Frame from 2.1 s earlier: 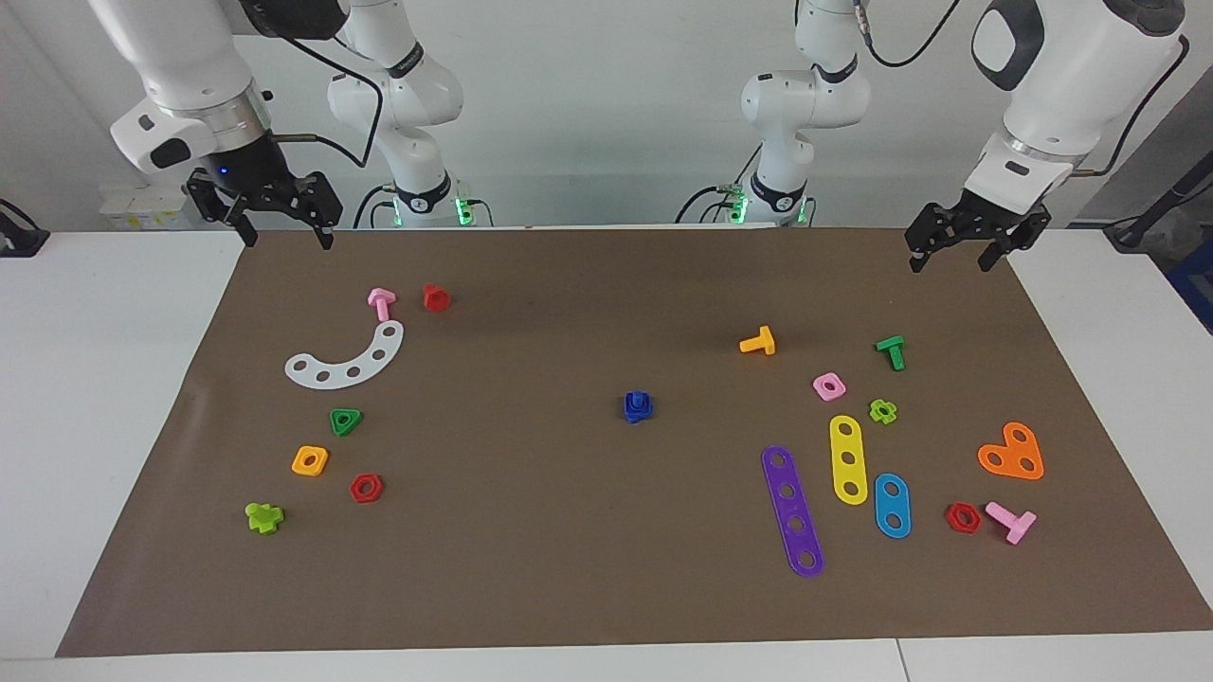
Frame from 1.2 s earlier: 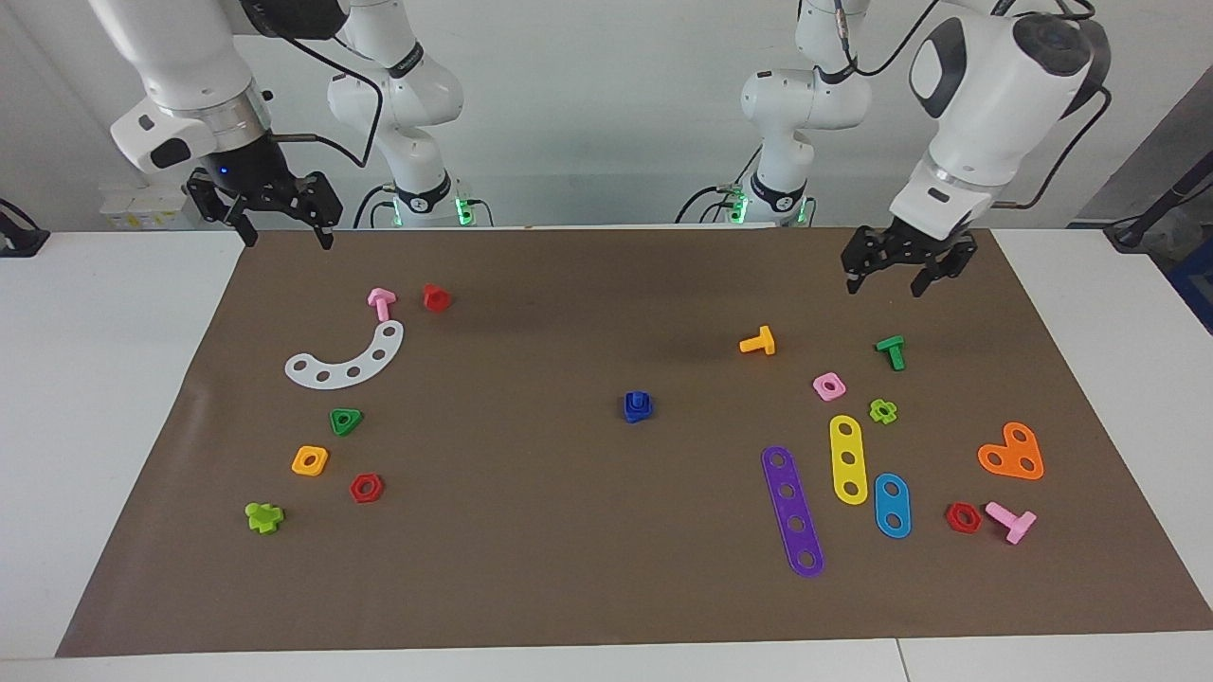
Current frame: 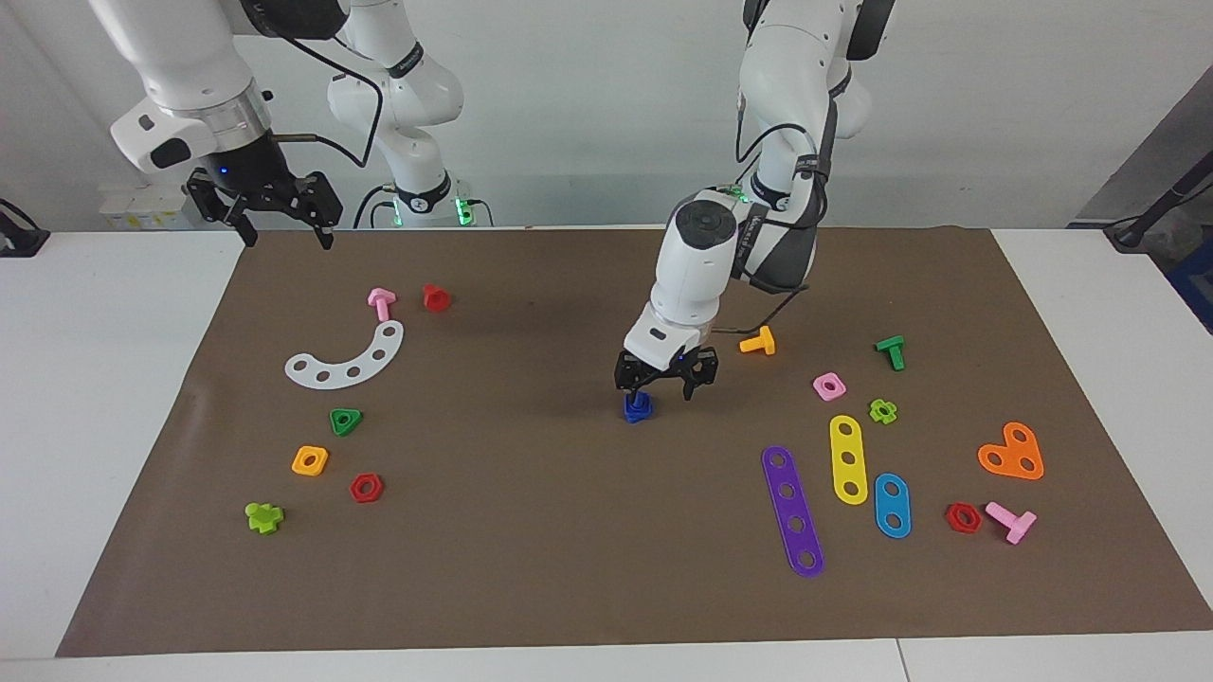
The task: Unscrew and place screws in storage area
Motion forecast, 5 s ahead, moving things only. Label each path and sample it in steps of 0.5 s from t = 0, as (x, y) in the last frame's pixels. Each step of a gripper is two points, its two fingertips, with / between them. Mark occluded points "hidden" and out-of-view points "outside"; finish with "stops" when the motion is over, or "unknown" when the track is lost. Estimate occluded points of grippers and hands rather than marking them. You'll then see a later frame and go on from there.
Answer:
blue square nut: (639, 402) (639, 402) (639, 402) (639, 402) (639, 402) (639, 402) (642, 404) (675, 411) (757, 428) (773, 418) (766, 413)
robot's left gripper: (635, 398)/(685, 394) (620, 405)/(668, 403) (617, 407)/(660, 405) (620, 407)/(657, 405) (624, 407)/(653, 406) (626, 408)/(651, 407) (626, 407)/(652, 406) (659, 408)/(686, 404) (752, 426)/(779, 426) (762, 411)/(789, 413) (761, 400)/(814, 404)

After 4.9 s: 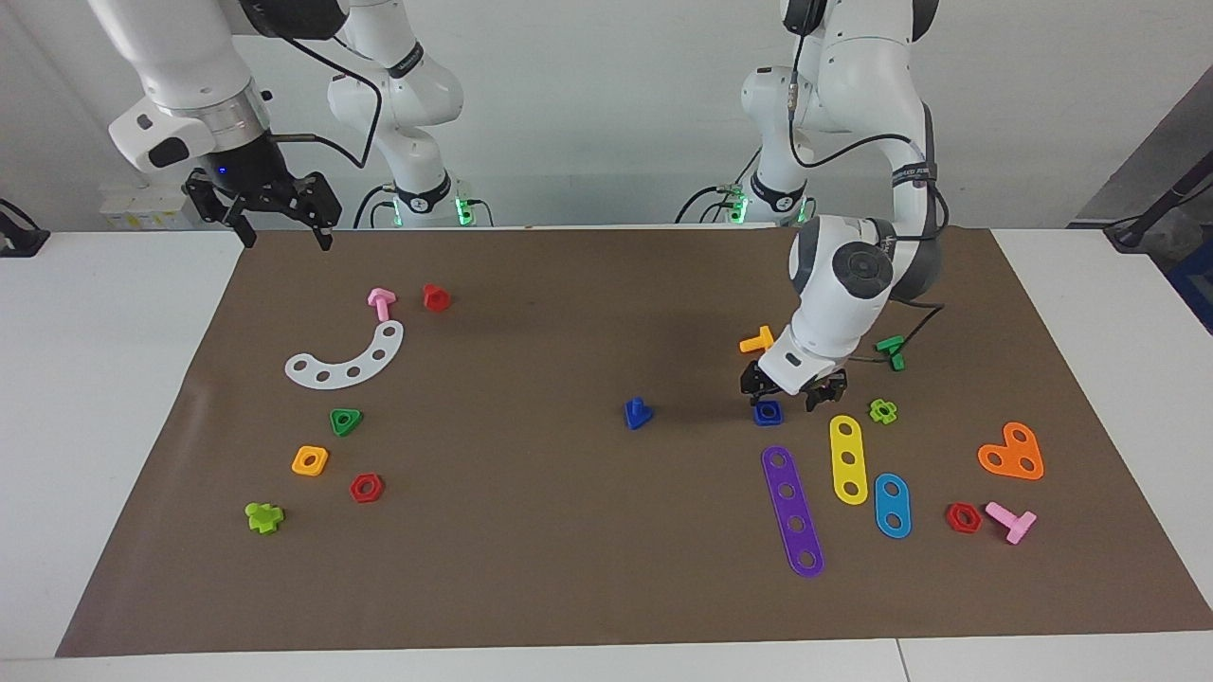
blue triangular-head screw: (637, 413) (637, 413) (637, 413) (637, 413) (637, 413) (637, 413) (637, 413) (637, 413) (511, 429) (397, 442) (394, 441)
robot's left gripper: (756, 402)/(805, 406) (817, 377)/(873, 381) (904, 343)/(963, 348) (921, 285)/(983, 290) (927, 273)/(988, 273) stops
robot's right gripper: (253, 241)/(323, 244) (351, 285)/(419, 282) (550, 371)/(608, 371) (610, 409)/(661, 408) (619, 414)/(652, 413) (621, 414)/(647, 413) (623, 413)/(647, 412) (628, 413)/(639, 413) (518, 426)/(530, 426) (383, 438)/(395, 438) (389, 438)/(400, 438)

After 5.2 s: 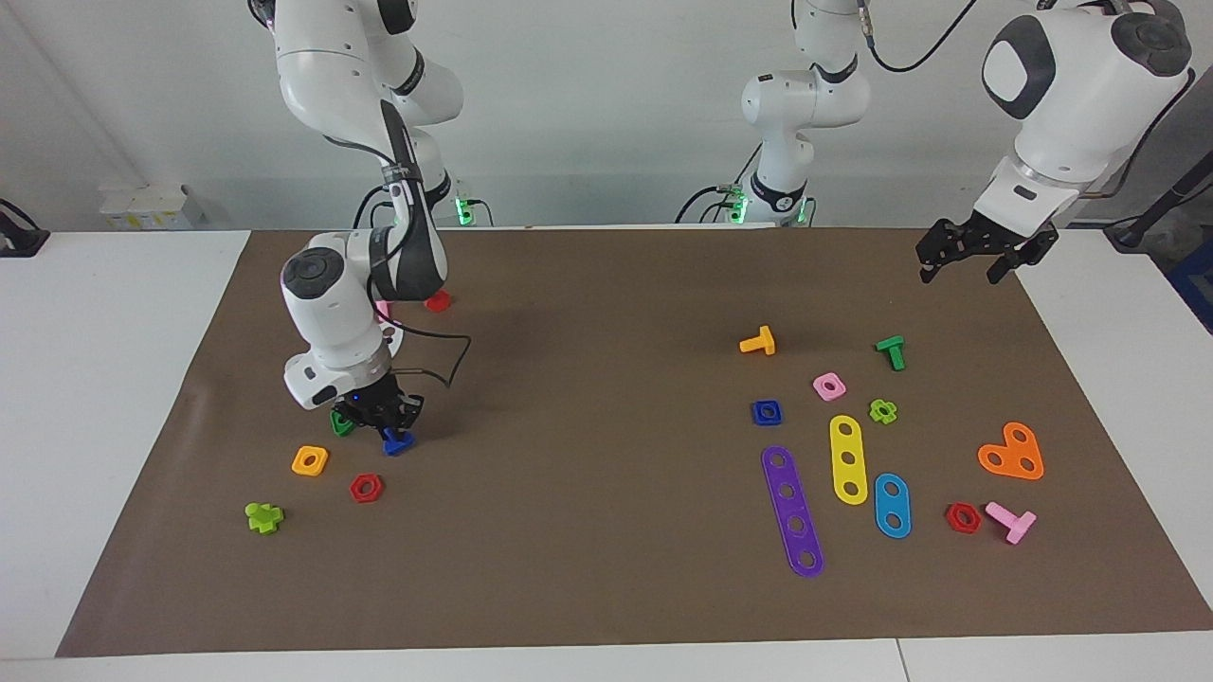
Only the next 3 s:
robot's right gripper: (387, 437)/(397, 437) (372, 434)/(394, 435) (312, 411)/(372, 415) (243, 306)/(310, 313) (221, 243)/(289, 251) (247, 249)/(316, 255) (251, 247)/(320, 253)

